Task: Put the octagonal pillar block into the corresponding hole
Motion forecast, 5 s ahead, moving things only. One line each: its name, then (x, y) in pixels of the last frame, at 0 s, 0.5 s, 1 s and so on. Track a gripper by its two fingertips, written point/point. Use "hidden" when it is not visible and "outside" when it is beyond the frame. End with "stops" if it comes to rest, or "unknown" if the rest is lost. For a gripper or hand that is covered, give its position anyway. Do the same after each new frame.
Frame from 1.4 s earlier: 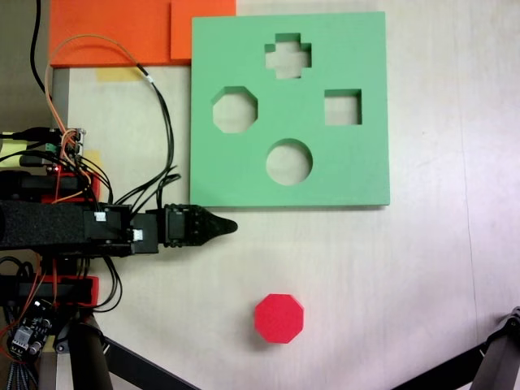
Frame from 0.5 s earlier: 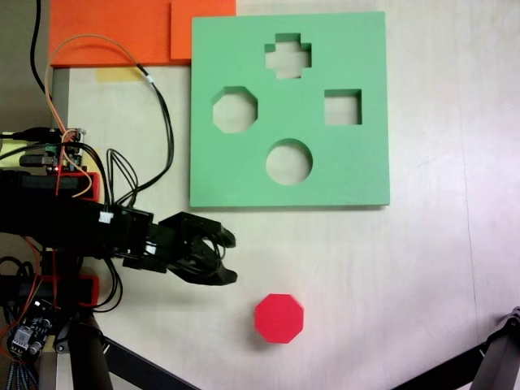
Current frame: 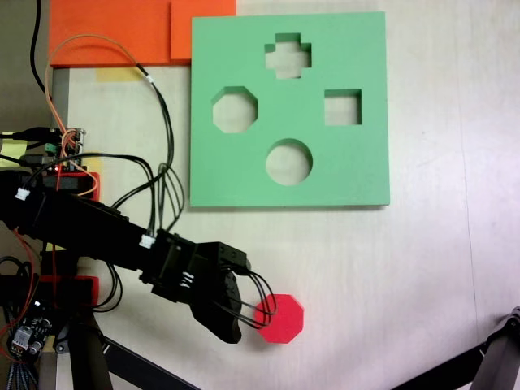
red octagonal pillar block: (279, 319) (279, 319) (280, 320) (280, 311) (277, 264) (265, 200) (230, 134) (233, 113) (236, 97) stops
black robot gripper: (247, 271)/(237, 340) (262, 280)/(249, 344) (277, 289)/(262, 348) (287, 286)/(272, 341) (280, 238)/(273, 292) (261, 174)/(268, 225) (221, 110)/(246, 154) (220, 91)/(249, 130) (223, 77)/(253, 111) (227, 73)/(259, 104) (230, 69)/(259, 91)

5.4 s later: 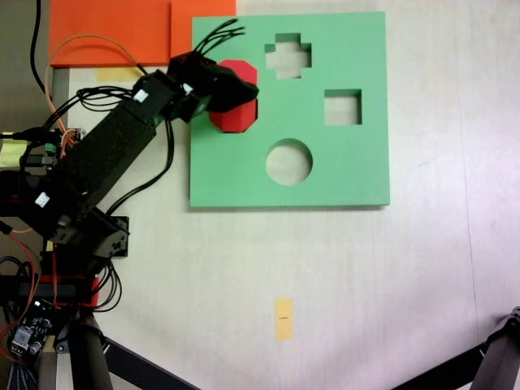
black robot gripper: (226, 69)/(258, 92) (213, 75)/(250, 102) (209, 90)/(243, 120) (206, 102)/(236, 134) (214, 94)/(249, 128) (214, 93)/(249, 128) (214, 97)/(240, 126) (215, 102)/(232, 124) (215, 106)/(223, 123) (218, 110)/(226, 128) (252, 91)/(262, 108)

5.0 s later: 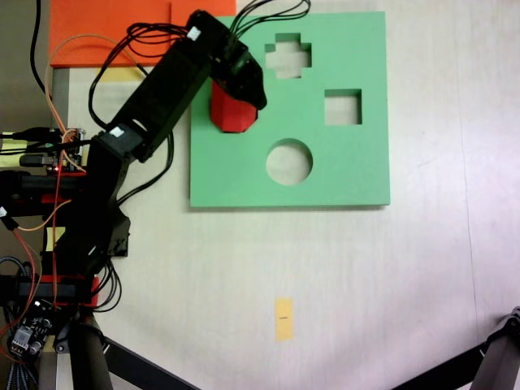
black robot gripper: (252, 91)/(262, 108) (244, 92)/(254, 109) (242, 93)/(251, 108) (241, 92)/(250, 106) (238, 101)/(246, 113) (236, 108)/(244, 119) (239, 107)/(248, 118) (235, 110)/(244, 120) (232, 121)/(239, 130) (240, 134)/(247, 138) (249, 146)/(254, 147)

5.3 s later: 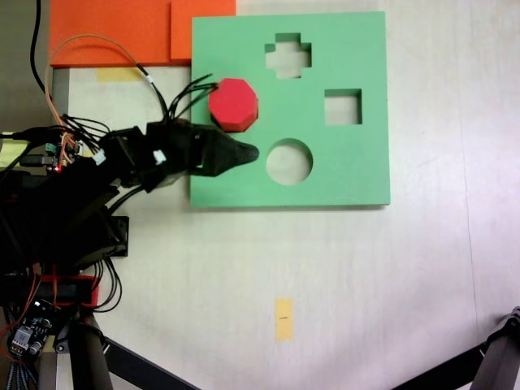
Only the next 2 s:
black robot gripper: (254, 154)/(258, 153) (248, 185)/(251, 184) (241, 216)/(244, 216) (236, 241)/(238, 241) (236, 241)/(238, 241)

